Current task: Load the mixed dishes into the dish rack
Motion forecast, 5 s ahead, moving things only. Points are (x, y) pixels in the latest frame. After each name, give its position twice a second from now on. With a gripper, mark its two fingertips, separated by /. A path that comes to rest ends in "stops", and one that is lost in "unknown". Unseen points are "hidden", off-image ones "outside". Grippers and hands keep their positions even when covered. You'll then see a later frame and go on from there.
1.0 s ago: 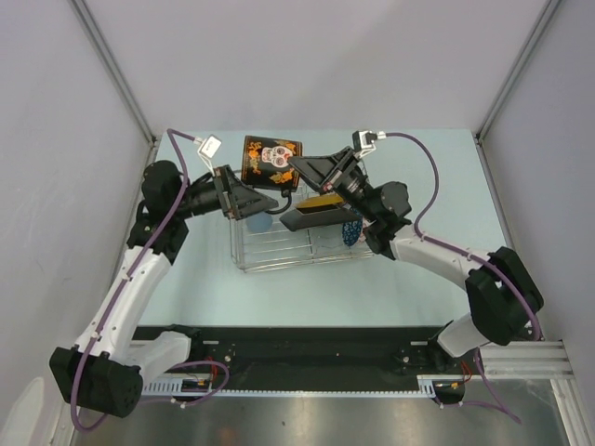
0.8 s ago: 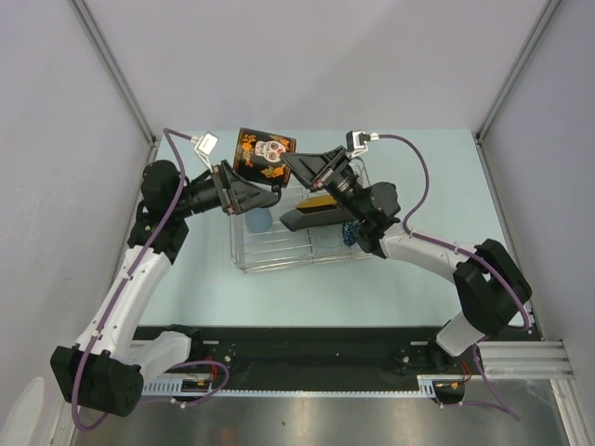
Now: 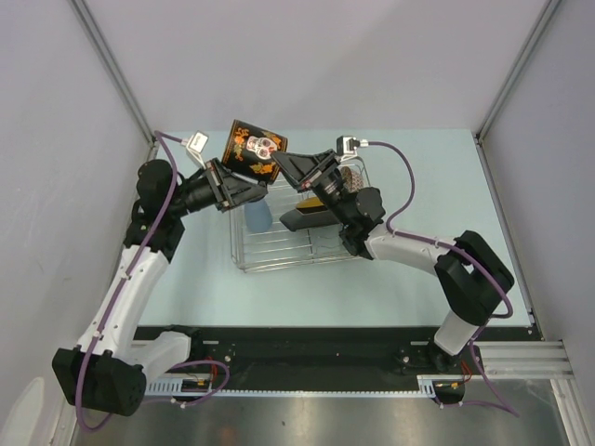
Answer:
black skull-patterned mug: (254, 153) (253, 156) (248, 156) (242, 161) (242, 201) (254, 226) (255, 222) (259, 220) stops
light blue cup: (258, 214) (258, 214) (258, 214) (258, 214) (258, 214) hidden hidden hidden (258, 199) (258, 196) (258, 193)
robot's left gripper: (266, 191)/(267, 190) (261, 194)/(262, 193) (259, 191)/(260, 190) (247, 197)/(250, 197) (234, 234)/(237, 234) (240, 256)/(244, 257) (241, 250)/(246, 251) (246, 246)/(250, 247) (245, 249)/(249, 250) (248, 250)/(252, 251) (246, 244)/(255, 247)
robot's right gripper: (271, 153)/(271, 154) (269, 161)/(267, 162) (274, 164)/(270, 168) (319, 160)/(316, 164) (338, 161)/(338, 165) (339, 168)/(341, 173) (341, 178)/(344, 183) (362, 177)/(371, 183) (374, 191)/(392, 199) (371, 203)/(390, 211) (373, 203)/(391, 211)

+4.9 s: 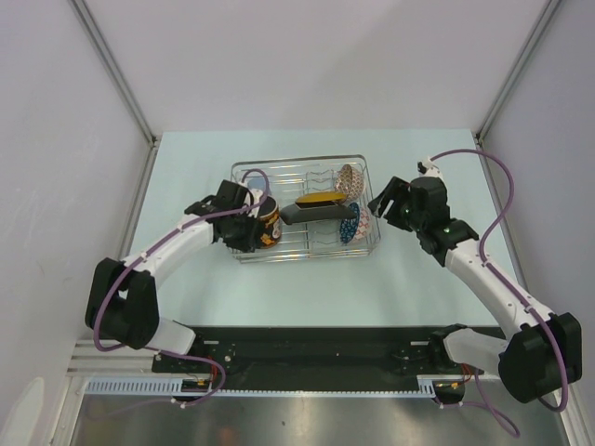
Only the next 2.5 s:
robot's left gripper: (249, 248)/(253, 249) (242, 237)/(263, 243) (232, 234)/(260, 243) (234, 214)/(263, 225) (216, 206)/(245, 214) (202, 199)/(234, 209)
robot's right gripper: (371, 204)/(390, 212) (374, 201)/(393, 211) (373, 202)/(391, 211) (371, 204)/(389, 213) (357, 219)/(376, 221) (348, 240)/(379, 239)

